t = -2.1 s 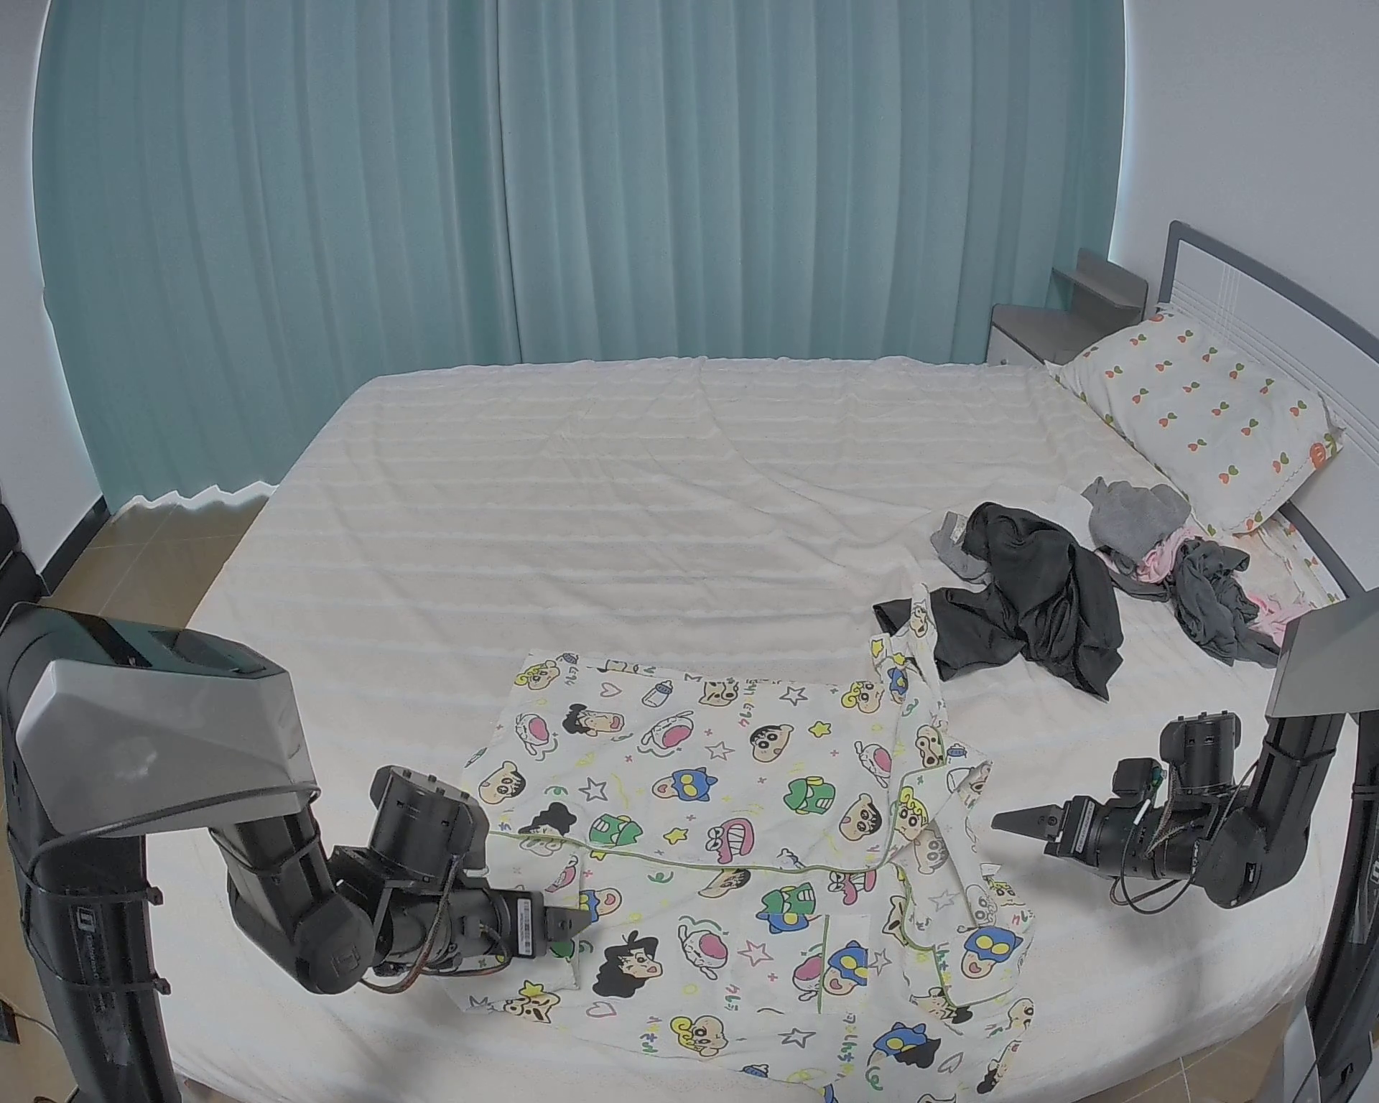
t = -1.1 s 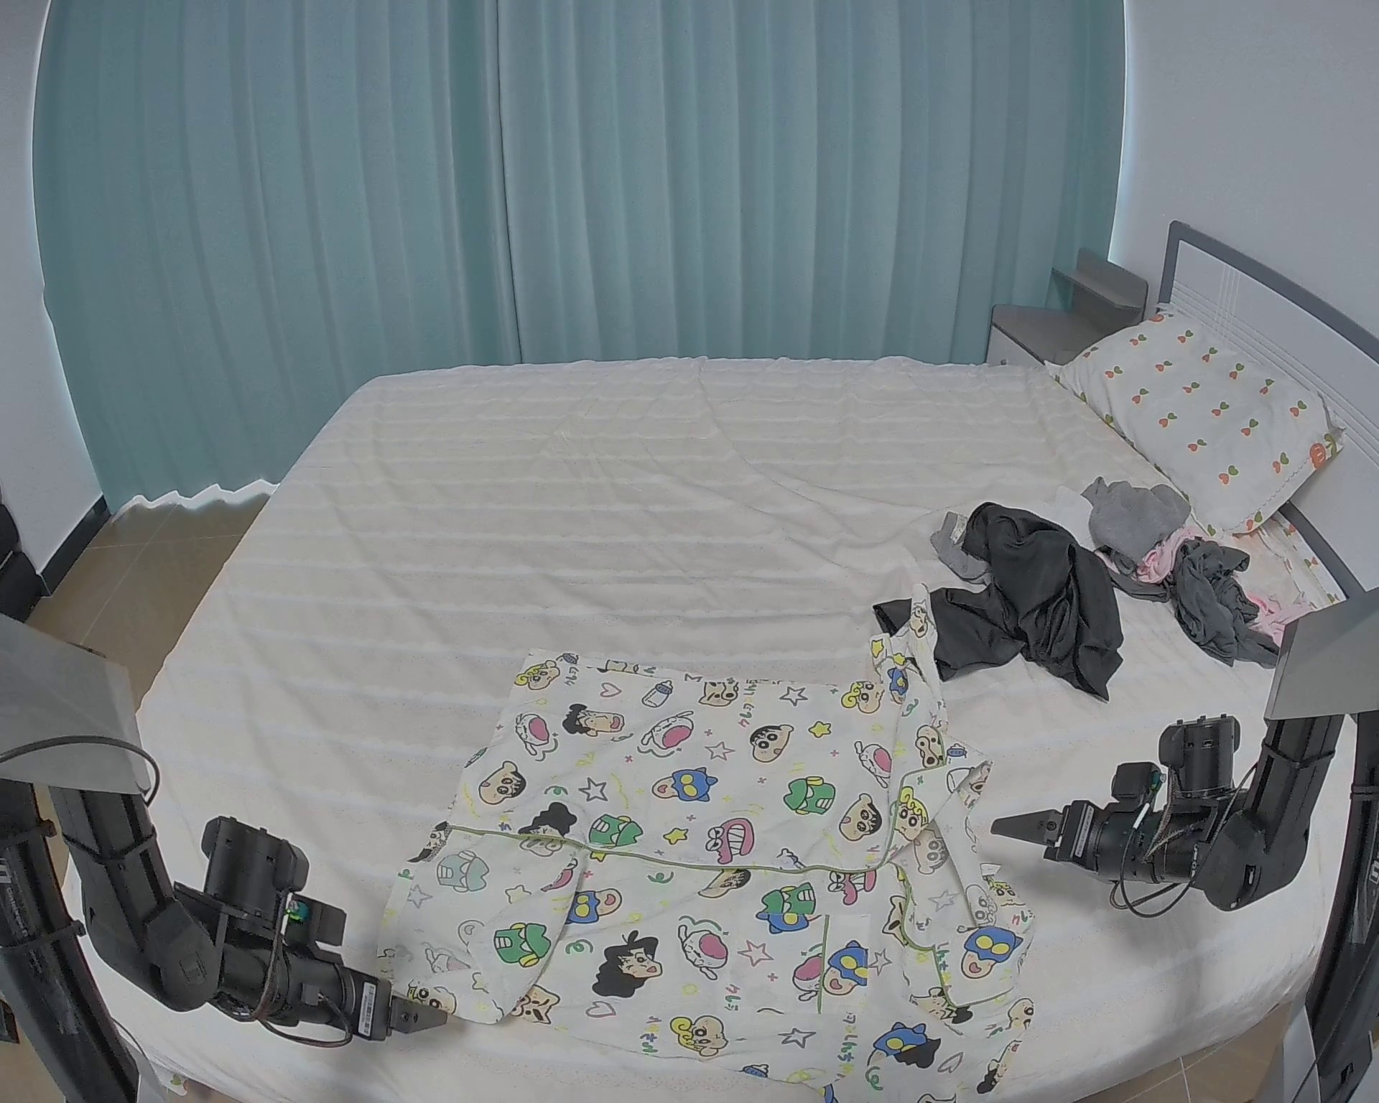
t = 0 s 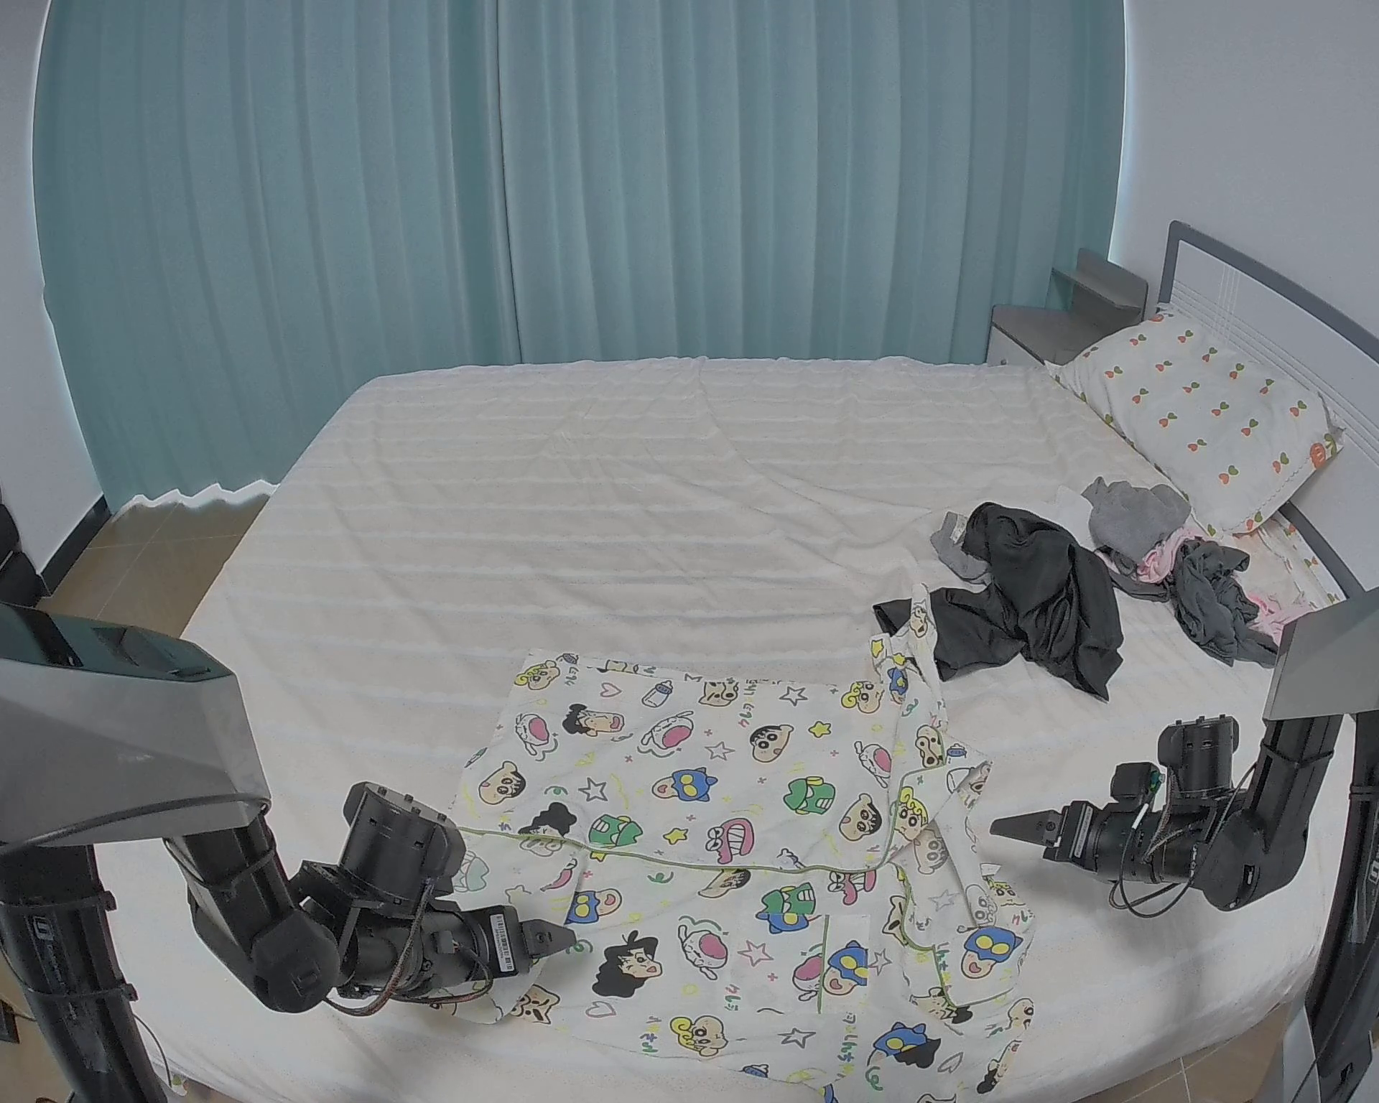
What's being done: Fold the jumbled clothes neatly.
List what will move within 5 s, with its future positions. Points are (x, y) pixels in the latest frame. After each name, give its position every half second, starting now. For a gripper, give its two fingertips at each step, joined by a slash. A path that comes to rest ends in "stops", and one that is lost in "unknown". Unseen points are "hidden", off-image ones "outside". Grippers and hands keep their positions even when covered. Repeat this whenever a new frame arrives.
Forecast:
robot's left gripper: (470, 957)/(566, 942) (468, 959)/(564, 942) (501, 927)/(504, 925) (453, 851)/(457, 849) (425, 819)/(428, 818) (404, 832)/(407, 831) (360, 848)/(419, 816) (353, 878)/(409, 819) (347, 862)/(397, 802) (354, 896)/(407, 838) (354, 899)/(408, 842)
robot's right gripper: (995, 826)/(1046, 851) (994, 826)/(1046, 850) (994, 826)/(1045, 851) (995, 821)/(1046, 846) (991, 823)/(1042, 847) (990, 823)/(1041, 847) (986, 820)/(1037, 843) (983, 789)/(1041, 812) (949, 808)/(1020, 816) (929, 835)/(1003, 835) (913, 846)/(987, 849)

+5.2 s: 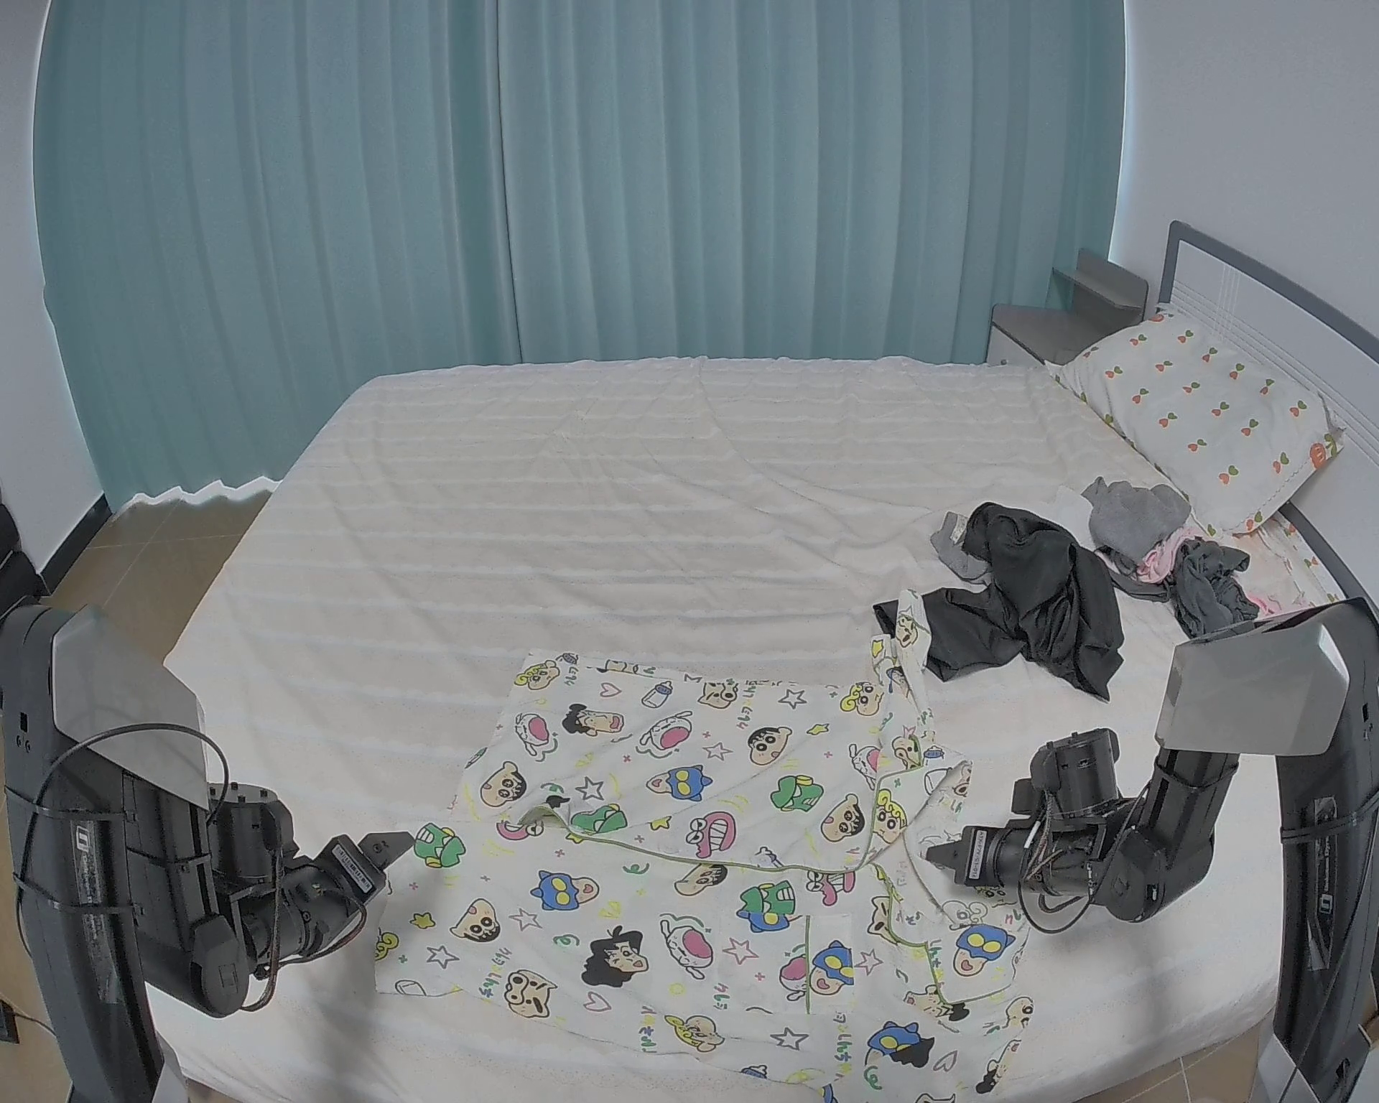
white cartoon-print pajama shirt: (726, 870) (727, 870) (732, 870) (735, 870) (735, 870) (739, 869) (757, 863) (775, 856) (780, 853) (779, 836) (777, 806)
robot's left gripper: (354, 899)/(408, 842) (355, 900)/(409, 844) (356, 901)/(410, 845) (356, 902)/(410, 846) (356, 903)/(411, 847) (356, 903)/(411, 847) (356, 903)/(411, 847) (356, 904)/(411, 848) (373, 942)/(440, 903) (382, 943)/(450, 905) (390, 934)/(467, 900)
robot's right gripper: (939, 853)/(966, 856) (957, 850)/(961, 851) (1018, 831)/(1021, 831) (996, 814)/(1064, 827) (1016, 826)/(1043, 832) (1039, 822)/(1041, 823) (1090, 805)/(1093, 805) (1106, 780)/(1109, 781) (1073, 752)/(1138, 767) (1023, 847)/(1089, 867) (1013, 848)/(1075, 863)

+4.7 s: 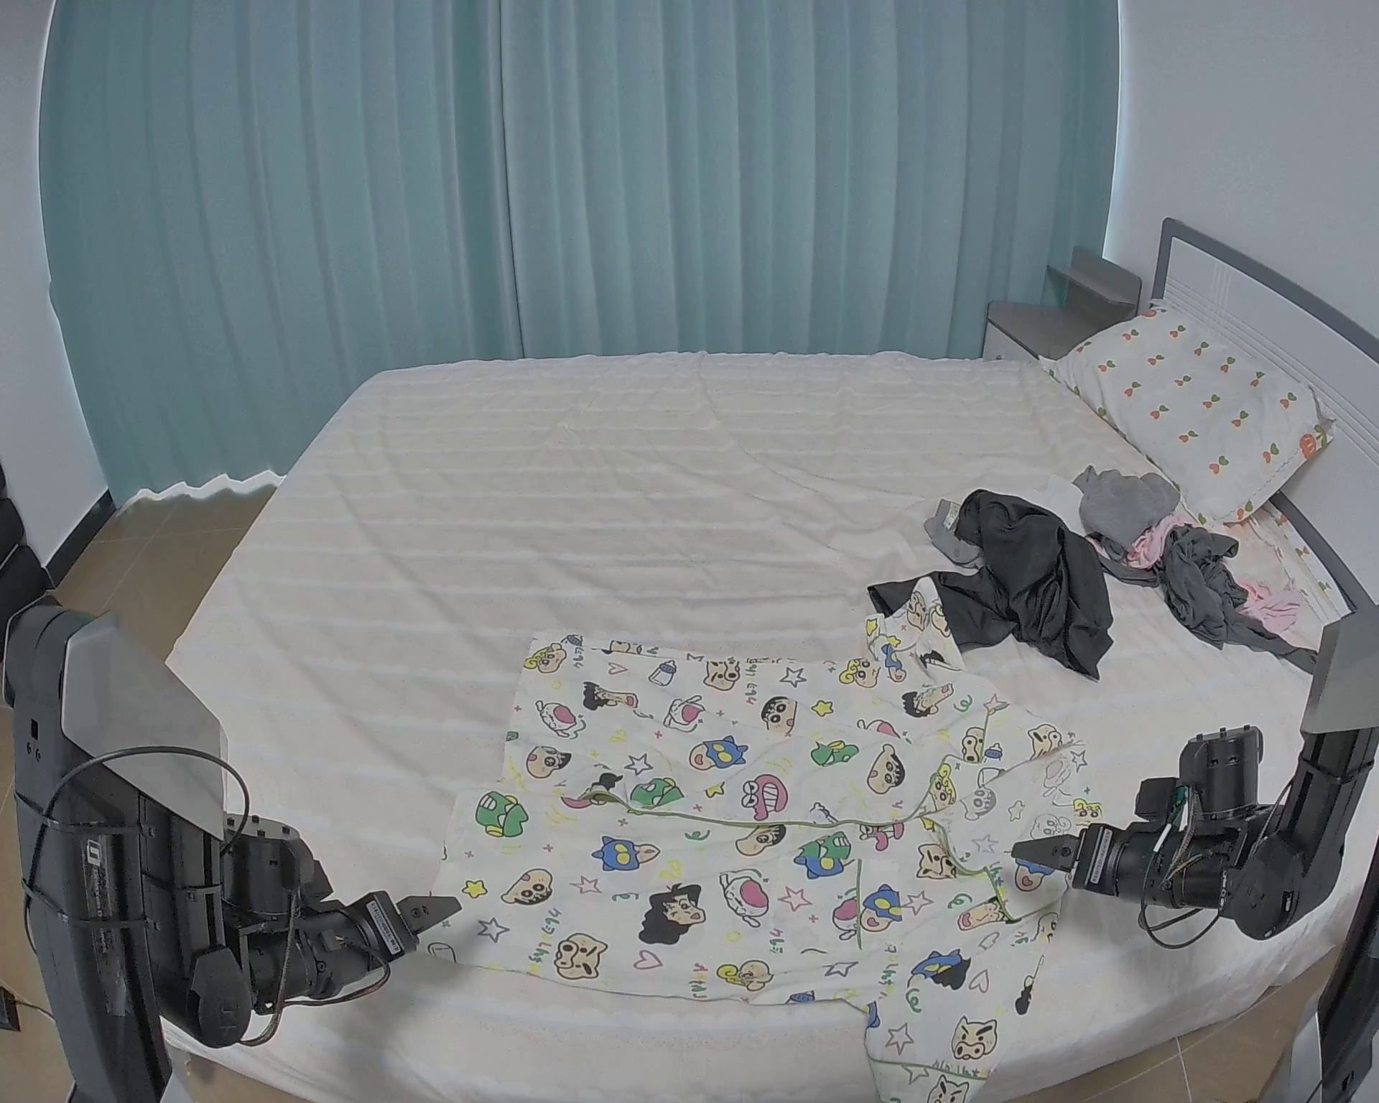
white cartoon-print pajama shirt: (778, 825) (776, 793) (776, 791) (773, 791) (767, 795) (767, 795) (765, 800) (767, 815) (767, 819) (767, 819) (769, 833)
robot's left gripper: (386, 947)/(456, 911) (408, 905)/(486, 872) (419, 899)/(493, 882) (440, 915)/(444, 914) (425, 935)/(430, 934) (427, 933)/(431, 932) (425, 948)/(429, 947) (422, 982)/(426, 983) (423, 989)/(434, 989) (387, 974)/(473, 949) (398, 853)/(448, 785)
robot's right gripper: (1016, 846)/(1079, 865) (1009, 878)/(1072, 892) (1004, 894)/(1067, 907) (996, 913)/(1060, 923) (957, 972)/(1031, 968) (940, 987)/(1000, 979) (991, 982)/(994, 981) (1025, 995)/(1028, 994) (1031, 991)/(1035, 990) (1014, 961)/(1093, 944) (1029, 766)/(1103, 771)

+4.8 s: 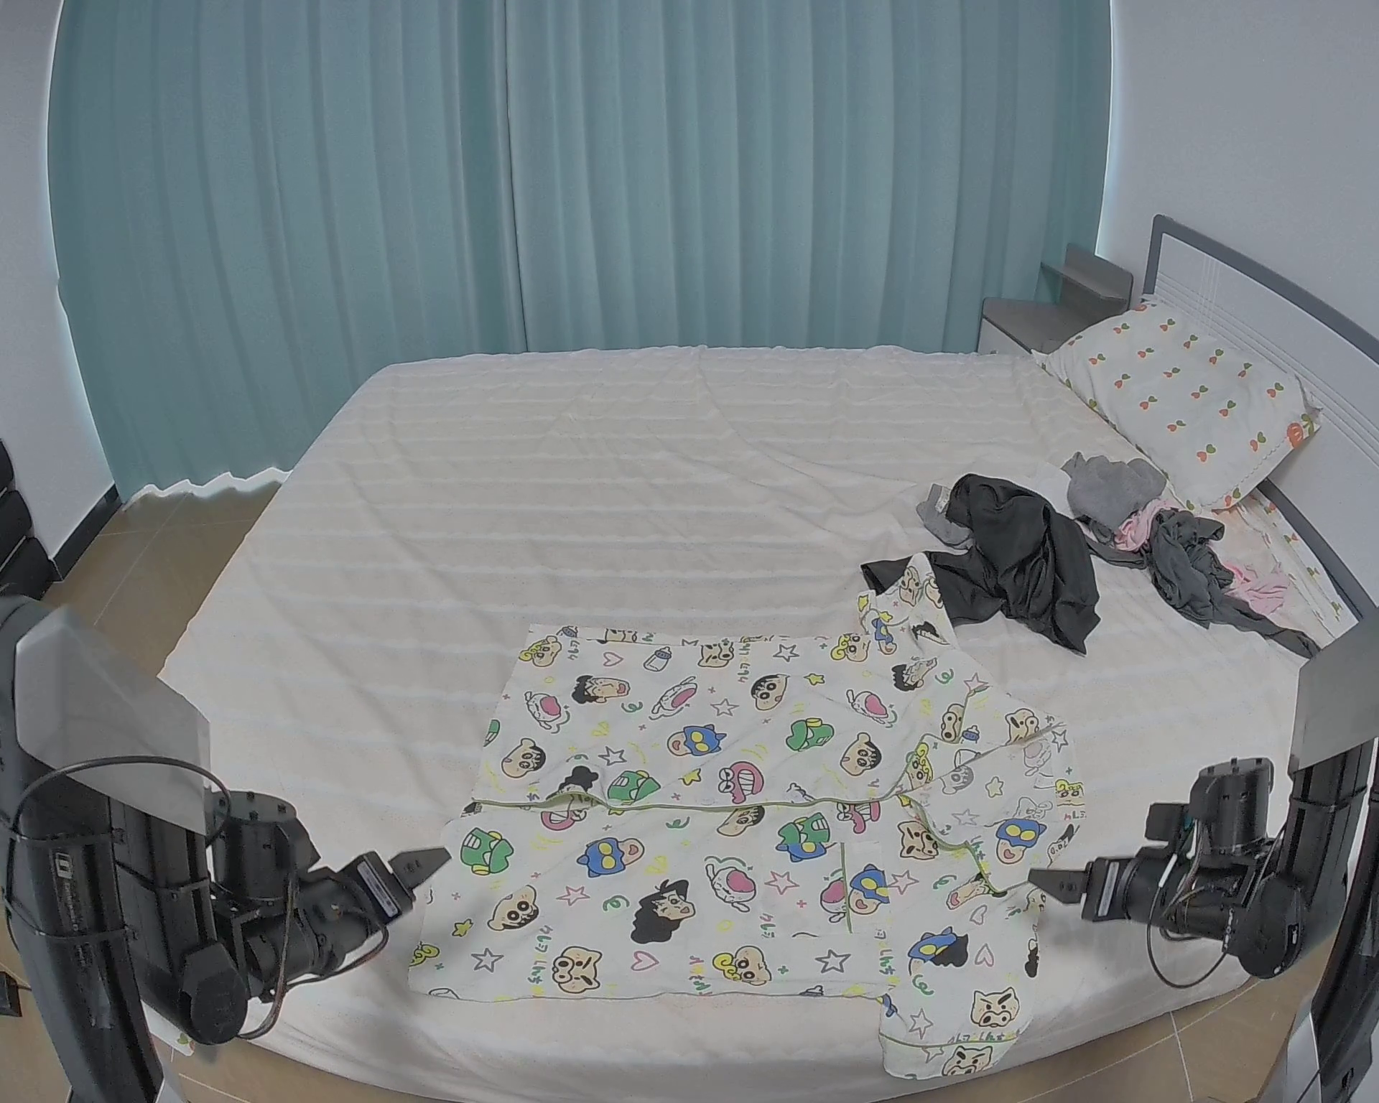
white cartoon-print pajama shirt: (767, 819) (771, 854) (771, 877) (771, 896) (771, 916) (771, 916) (771, 890) (770, 864) (767, 820) (764, 774) (763, 769)
robot's left gripper: (377, 894)/(441, 841) (435, 850)/(478, 780) (449, 866)/(492, 796) (450, 869)/(495, 801) (451, 874)/(498, 808) (452, 875)/(500, 809) (453, 875)/(500, 809) (455, 890)/(504, 826) (432, 939)/(498, 895) (403, 954)/(485, 916) (435, 932)/(520, 897)
robot's right gripper: (1035, 854)/(1110, 853) (1004, 650)/(1068, 682) (957, 640)/(1021, 671) (934, 667)/(997, 686) (983, 659)/(987, 661) (1000, 651)/(1005, 654) (996, 618)/(1056, 652) (1022, 695)/(1080, 737) (1001, 837)/(1058, 865) (991, 857)/(1051, 882) (983, 866)/(1044, 890)

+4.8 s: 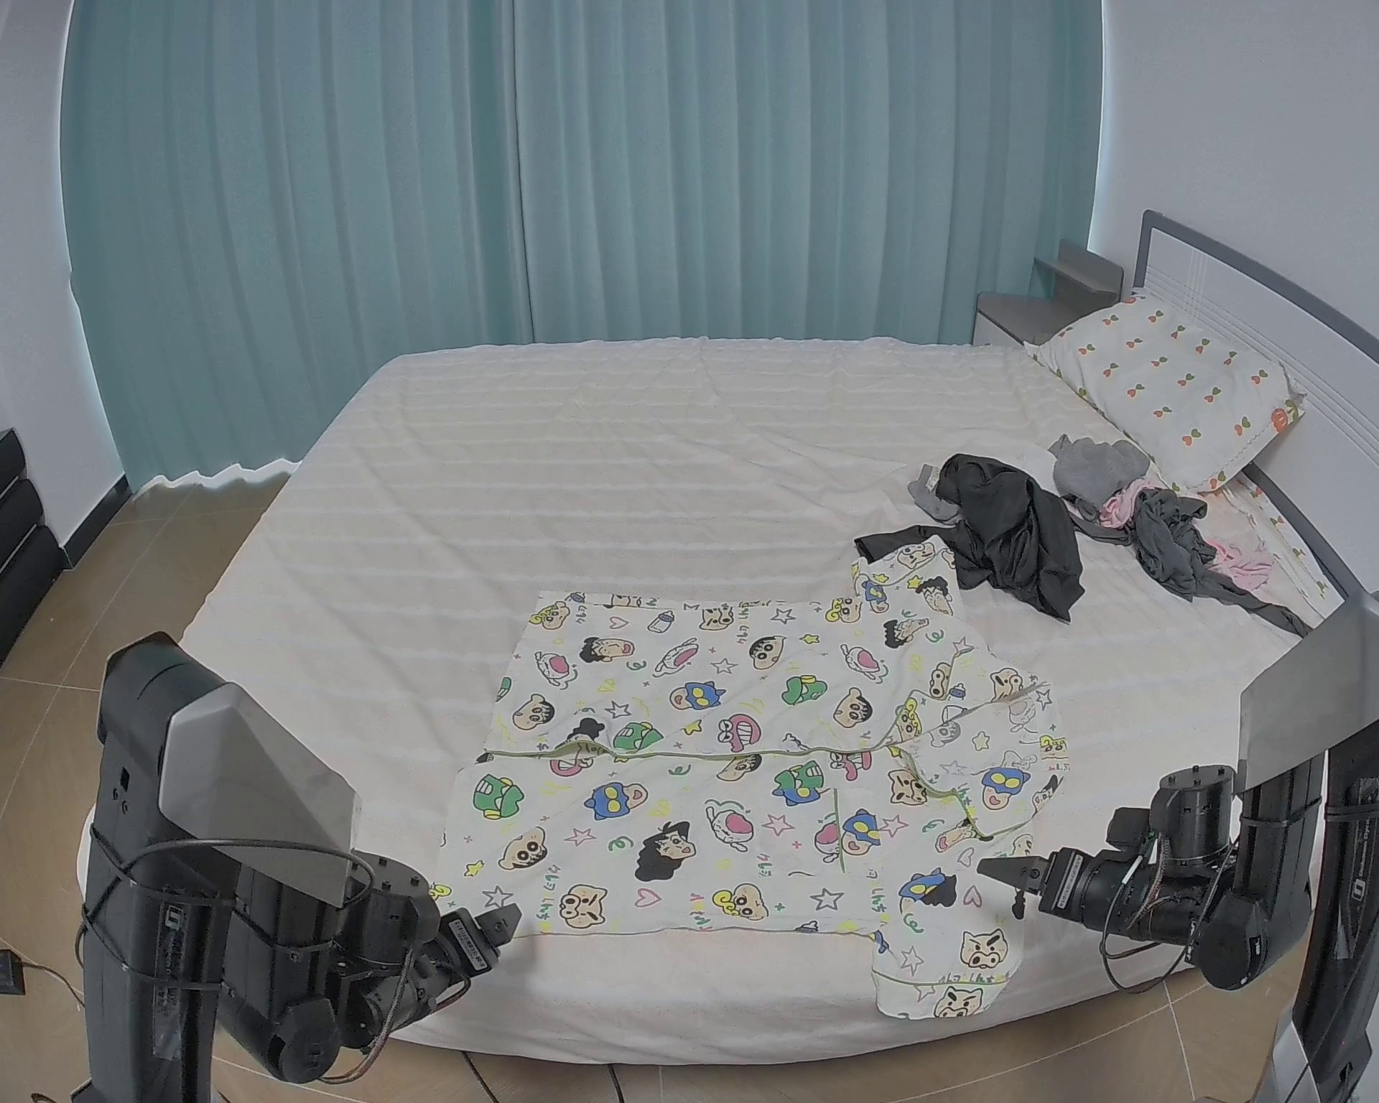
robot's left gripper: (429, 944)/(514, 910) (434, 929)/(519, 894) (435, 920)/(519, 884) (465, 905)/(470, 903) (455, 906)/(459, 904) (452, 905)/(457, 903) (452, 906)/(457, 903) (453, 906)/(458, 904) (454, 906)/(459, 904) (450, 914)/(455, 912) (442, 921)/(447, 919)
robot's right gripper: (983, 865)/(1044, 889) (982, 868)/(1043, 891) (981, 871)/(1043, 893) (975, 906)/(1042, 916) (956, 972)/(1028, 961) (950, 972)/(1022, 953) (950, 967)/(1017, 943) (943, 974)/(1003, 947) (961, 954)/(990, 941) (982, 974)/(985, 972) (990, 985)/(993, 984)

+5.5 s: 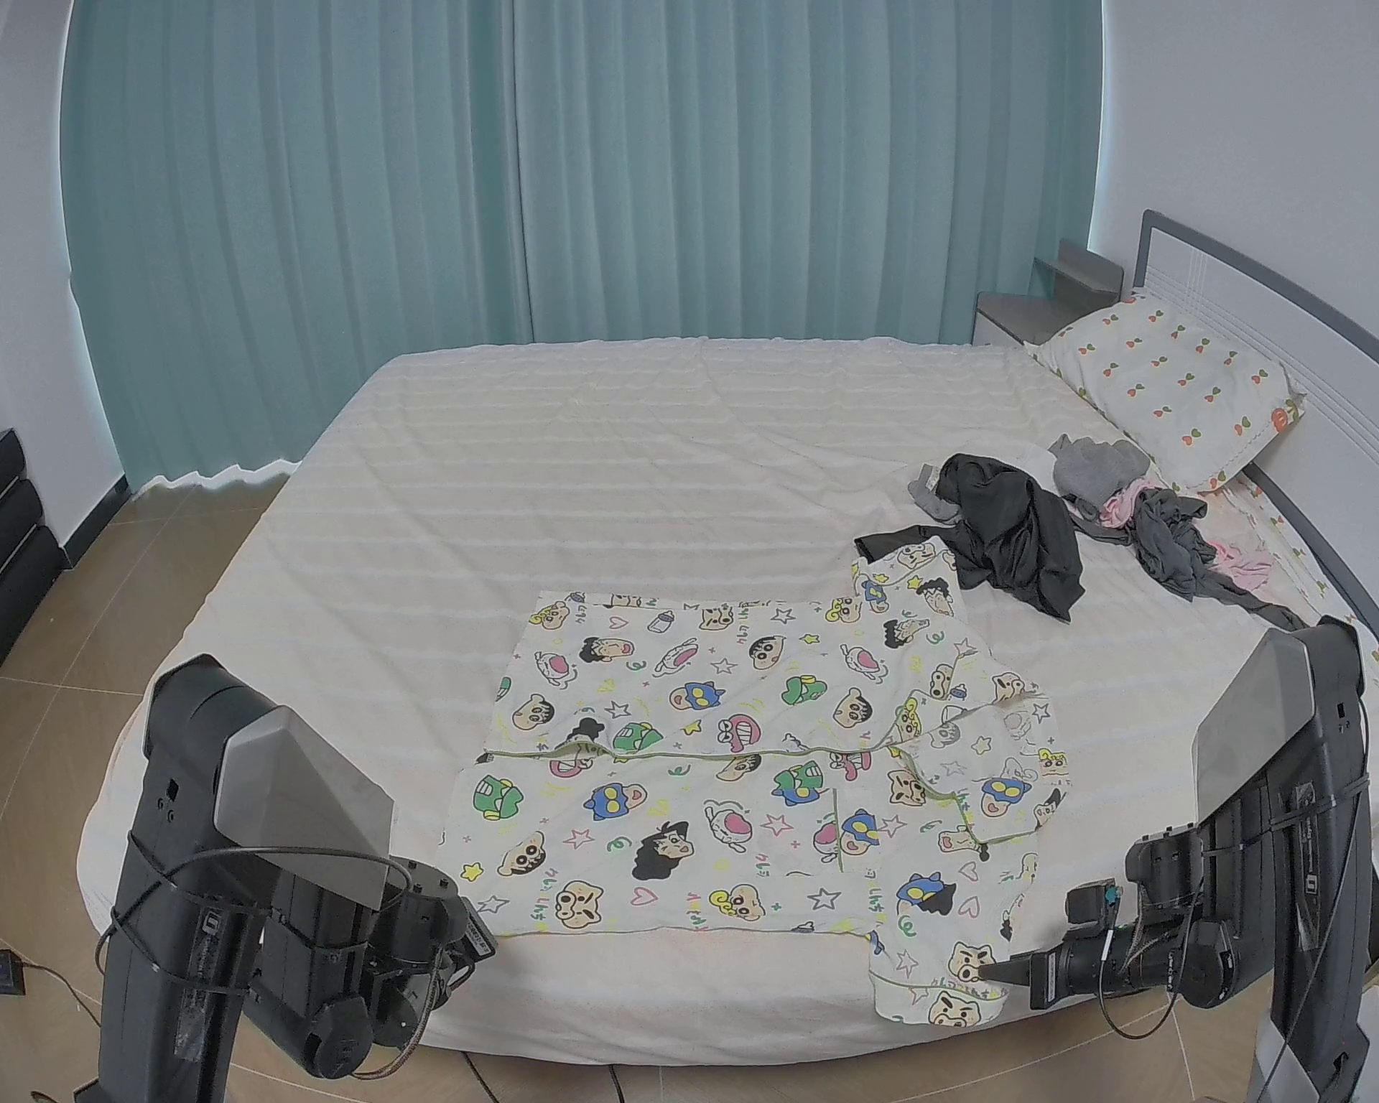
white cartoon-print pajama shirt: (763, 769) (763, 769) (763, 769) (765, 766) (768, 764) (770, 749) (771, 726) (769, 710) stops
robot's left gripper: (446, 915)/(451, 913) (452, 911)/(457, 909) (451, 911)/(456, 909) (457, 890)/(461, 888) (457, 835)/(461, 832) (470, 784)/(474, 782) (469, 705)/(474, 702) (481, 695)/(485, 692) (491, 692)/(495, 689) (471, 718)/(519, 678) (419, 737)/(476, 673)
robot's right gripper: (979, 972)/(993, 965) (938, 970)/(994, 942) (940, 953)/(961, 942) (961, 956)/(963, 956) (971, 931)/(973, 931) (976, 853)/(977, 853) (973, 794)/(975, 794) (973, 745)/(975, 746) (971, 727)/(973, 728) (951, 718)/(994, 744) (999, 709)/(1045, 745)

